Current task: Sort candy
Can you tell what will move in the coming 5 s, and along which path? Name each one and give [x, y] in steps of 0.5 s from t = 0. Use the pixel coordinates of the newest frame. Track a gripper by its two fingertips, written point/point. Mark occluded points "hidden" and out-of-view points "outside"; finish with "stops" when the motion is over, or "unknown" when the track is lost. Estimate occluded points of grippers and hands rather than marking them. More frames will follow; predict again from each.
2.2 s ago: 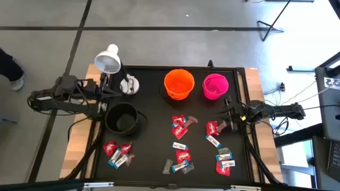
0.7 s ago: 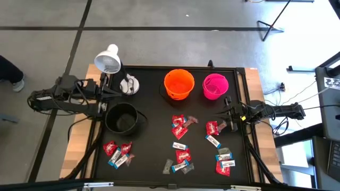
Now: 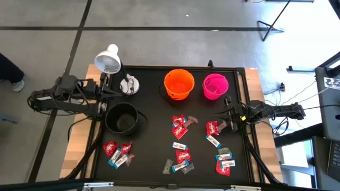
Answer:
left gripper: [122, 94]/[122, 95] [122, 94]/[122, 95] [122, 94]/[122, 95] [122, 94]/[122, 95] [122, 94]/[122, 95] [122, 94]/[122, 95] [122, 93]/[122, 94] [127, 93]/[127, 94] [137, 94]/[137, 95] [141, 93]/[141, 95] [142, 92]/[142, 93]

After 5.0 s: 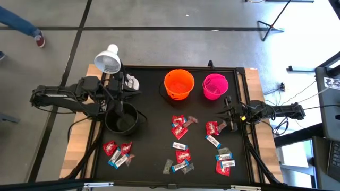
left gripper: [142, 92]/[142, 93] [142, 92]/[142, 93] [142, 92]/[142, 93] [143, 92]/[143, 93] [148, 94]/[148, 95] [156, 94]/[156, 95] [160, 94]/[160, 95] [160, 90]/[160, 92] [163, 91]/[163, 93] [172, 92]/[172, 93] [176, 90]/[177, 94]

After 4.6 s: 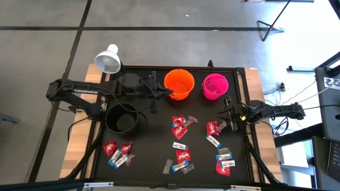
left gripper: [173, 91]/[173, 92] [177, 90]/[177, 94] [177, 89]/[178, 96] [175, 92]/[176, 99] [173, 96]/[174, 103] [173, 99]/[174, 106] [175, 101]/[176, 107] [175, 97]/[177, 104] [177, 99]/[179, 106] [180, 101]/[182, 109] [182, 100]/[183, 109]

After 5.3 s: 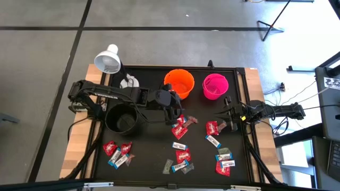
left gripper: [182, 100]/[184, 109] [182, 101]/[184, 111] [182, 102]/[183, 112] [182, 101]/[184, 111] [182, 101]/[184, 111] [182, 100]/[184, 111] [180, 102]/[183, 112] [174, 105]/[178, 116] [169, 108]/[174, 121] [159, 114]/[166, 127] [141, 126]/[150, 137]

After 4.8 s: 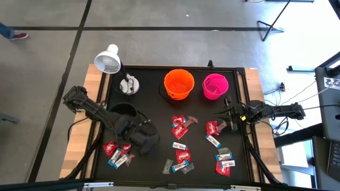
red candy packet: [126, 148] hidden hidden hidden hidden hidden [165, 131] [181, 105] [188, 77] [185, 74] [183, 79]
left gripper: [149, 121]/[157, 133] [129, 135]/[140, 143] [122, 141]/[132, 145] [123, 143]/[131, 147] [125, 145]/[129, 148] [130, 144]/[132, 146] [151, 136]/[153, 138] [177, 106]/[178, 108] [186, 78]/[186, 81] [184, 81]/[185, 84] [186, 97]/[185, 102]

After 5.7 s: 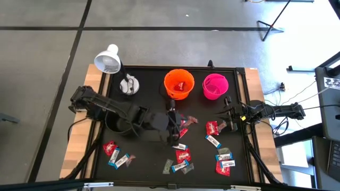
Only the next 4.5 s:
left gripper: [187, 119]/[186, 127] [187, 130]/[186, 132] [191, 118]/[190, 120] [195, 101]/[195, 104] [193, 98]/[193, 102] [182, 94]/[183, 101] [167, 92]/[168, 100] [165, 100]/[167, 108] [163, 108]/[166, 117] [161, 115]/[165, 123]
right gripper: [214, 114]/[215, 117] [215, 113]/[217, 116] [216, 113]/[217, 116] [215, 112]/[215, 114] [213, 113]/[213, 115] [212, 113]/[212, 115] [211, 112]/[212, 115] [210, 116]/[211, 120] [209, 121]/[211, 125] [208, 125]/[210, 129]

